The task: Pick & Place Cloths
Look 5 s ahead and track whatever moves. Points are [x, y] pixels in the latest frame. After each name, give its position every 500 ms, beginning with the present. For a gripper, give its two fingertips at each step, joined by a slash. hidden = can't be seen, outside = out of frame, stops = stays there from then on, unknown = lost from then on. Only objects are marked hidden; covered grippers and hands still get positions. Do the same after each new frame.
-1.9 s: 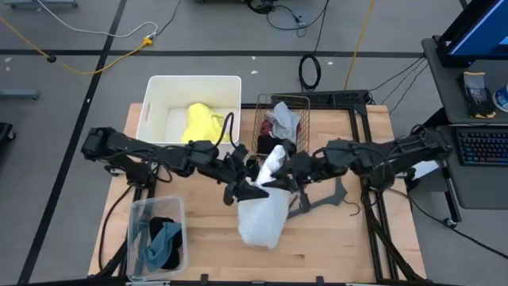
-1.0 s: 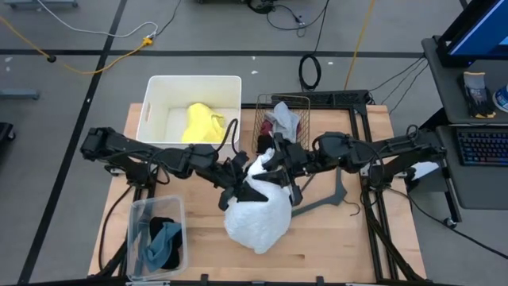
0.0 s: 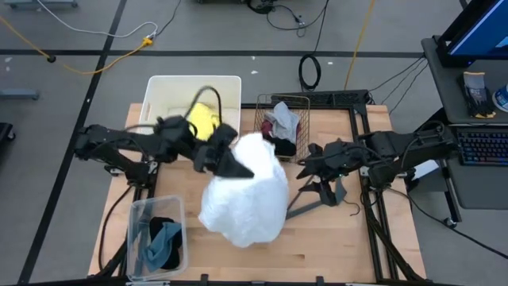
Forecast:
white cloth: [246, 195] [232, 144] [200, 75] [179, 57] [187, 89] [198, 109] [202, 122] stops
robot's left gripper: [254, 177]/[253, 177] [227, 116]/[226, 116] [163, 23]/[161, 24] [165, 7]/[165, 7] [189, 53]/[190, 53] [206, 85]/[208, 86] [204, 112]/[205, 113] [197, 121]/[200, 122] [190, 118]/[204, 126] [185, 100]/[204, 105] [208, 115]/[211, 137]

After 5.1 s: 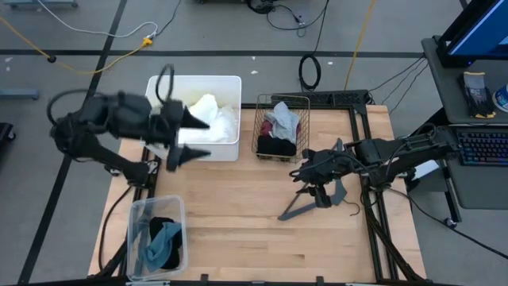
robot's left gripper: [211, 126]/[212, 151] [226, 173]/[221, 203] [210, 172]/[203, 198] [194, 168]/[186, 190] [194, 172]/[188, 192] [199, 175]/[194, 195] [200, 169]/[197, 190] stops
robot's right gripper: [296, 192]/[293, 182] [296, 193]/[294, 184] [301, 186]/[299, 176] [318, 180]/[316, 171] [327, 179]/[325, 171] [317, 173]/[317, 165] stops

